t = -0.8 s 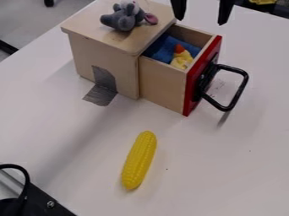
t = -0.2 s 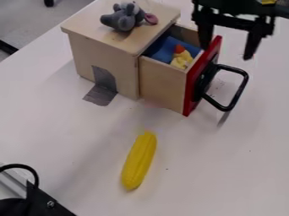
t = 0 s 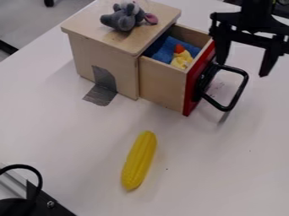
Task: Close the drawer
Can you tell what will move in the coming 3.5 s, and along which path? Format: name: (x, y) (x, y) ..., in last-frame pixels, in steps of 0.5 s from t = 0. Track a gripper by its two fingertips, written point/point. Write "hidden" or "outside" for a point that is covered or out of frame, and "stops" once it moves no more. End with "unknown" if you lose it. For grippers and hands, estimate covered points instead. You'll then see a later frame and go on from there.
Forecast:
wooden drawer with red front and black handle: (180, 69) (180, 69) (180, 69) (180, 70) (167, 65) (146, 56) (138, 53) (134, 52)
yellow plush duck: (182, 59) (182, 59) (182, 59) (182, 60) (168, 55) hidden hidden hidden
blue cloth: (171, 51) (171, 51) (171, 52) (171, 52) (159, 47) hidden hidden hidden
black robot gripper: (220, 64)/(262, 76) (221, 91)/(258, 104) (222, 108)/(252, 121) (224, 111)/(241, 120) (211, 106)/(220, 111) (188, 94)/(197, 99) (178, 92)/(187, 96) (172, 92)/(183, 97)

